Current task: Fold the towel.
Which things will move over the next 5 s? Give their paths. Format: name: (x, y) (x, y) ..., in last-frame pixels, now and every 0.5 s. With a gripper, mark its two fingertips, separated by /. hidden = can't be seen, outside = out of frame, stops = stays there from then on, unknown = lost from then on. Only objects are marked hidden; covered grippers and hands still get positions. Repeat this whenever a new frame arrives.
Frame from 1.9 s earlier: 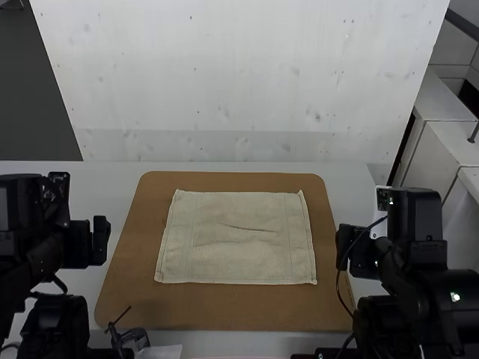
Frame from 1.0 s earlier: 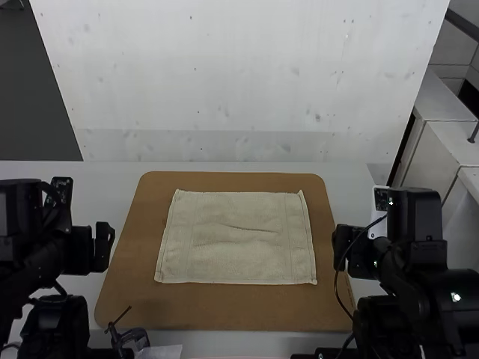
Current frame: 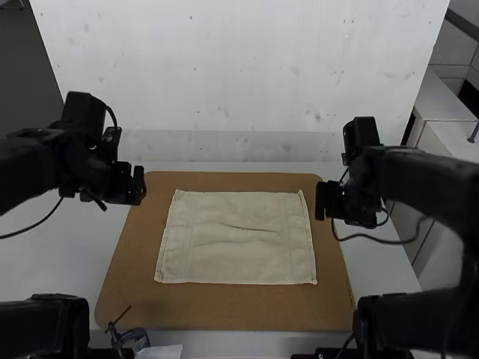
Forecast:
beige towel: (237, 237) (237, 237) (237, 237) (237, 237) (237, 237) (237, 237) (237, 237) (238, 220) (239, 213) (240, 228) (240, 236)
left gripper: (144, 192)/(120, 197) (152, 187)/(124, 188) (155, 187)/(127, 188) (165, 192)/(138, 191) (176, 196)/(150, 194) (186, 201)/(161, 197) (180, 200)/(176, 199) (178, 170)/(174, 169) (174, 175)/(171, 174) (171, 206)/(167, 205) (167, 226)/(163, 226)
right gripper: (320, 218)/(350, 221) (301, 203)/(332, 208) (290, 204)/(317, 208) (292, 203)/(311, 205) (293, 202)/(305, 202) (295, 200)/(299, 200) (295, 200)/(299, 200) (298, 176)/(302, 176) (300, 171)/(304, 171) (306, 204)/(310, 204) (312, 224)/(316, 224)

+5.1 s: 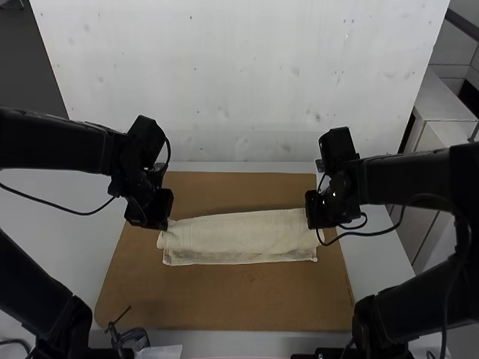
beige towel: (240, 238) (242, 239) (240, 243) (240, 240) (240, 241) (240, 243) (240, 243) (243, 242) (266, 241) (289, 237) (274, 236)
left gripper: (166, 230)/(162, 230) (168, 239)/(165, 239) (174, 227)/(170, 226) (173, 220)/(169, 219) (173, 221)/(170, 220) (176, 225)/(154, 225) (175, 220)/(141, 221) (171, 213)/(137, 214) (168, 208)/(134, 209) (164, 209)/(129, 210) (156, 213)/(122, 215)
right gripper: (313, 228)/(317, 228) (309, 227)/(313, 227) (307, 237)/(311, 237) (307, 233)/(311, 233) (307, 234)/(311, 234) (304, 240)/(317, 240) (302, 245)/(320, 246) (309, 244)/(314, 244) (332, 240)/(336, 240) (338, 234)/(342, 234) (283, 229)/(286, 229)

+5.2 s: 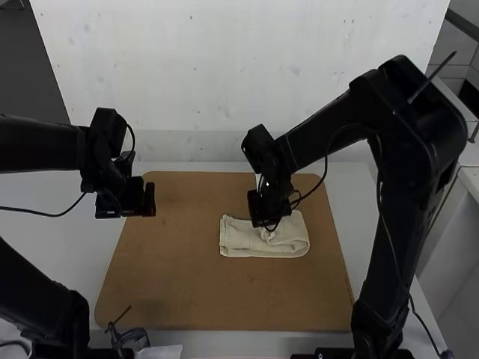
beige towel: (267, 236) (257, 235) (255, 235) (253, 234) stops
left gripper: (153, 215)/(119, 217) (147, 220)/(112, 222) (148, 218)/(113, 220) (148, 219)/(113, 221) (148, 221)/(114, 223) (149, 222)/(115, 224) (148, 222)/(114, 224) (146, 219)/(112, 221) (144, 211)/(109, 215) (135, 194)/(100, 199) (123, 168)/(90, 173)
right gripper: (260, 227)/(264, 227) (233, 233)/(237, 233) (222, 233)/(234, 230) (220, 223)/(237, 219) (225, 216)/(236, 215) (219, 230)/(226, 229) (215, 232)/(222, 231) (231, 212)/(245, 211) (281, 191)/(306, 192) (323, 207)/(345, 210) (335, 205)/(353, 208)

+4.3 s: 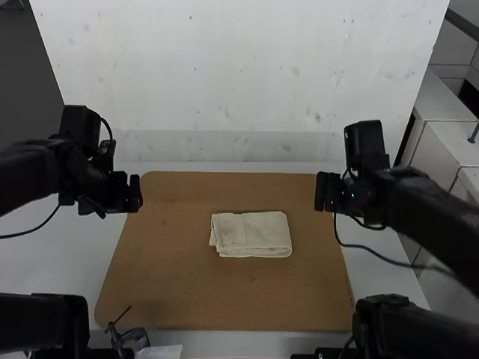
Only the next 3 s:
left gripper: (140, 204)/(104, 209) (128, 178)/(94, 184) (115, 153)/(84, 158) (112, 191)/(89, 194) (111, 210)/(93, 212) (112, 216)/(95, 218) (113, 221)/(97, 223)
right gripper: (318, 207)/(342, 210) (330, 206)/(350, 209) (342, 204)/(358, 207) (343, 209)/(358, 211) (342, 217)/(356, 219) (341, 226)/(352, 228) (339, 234)/(350, 236)

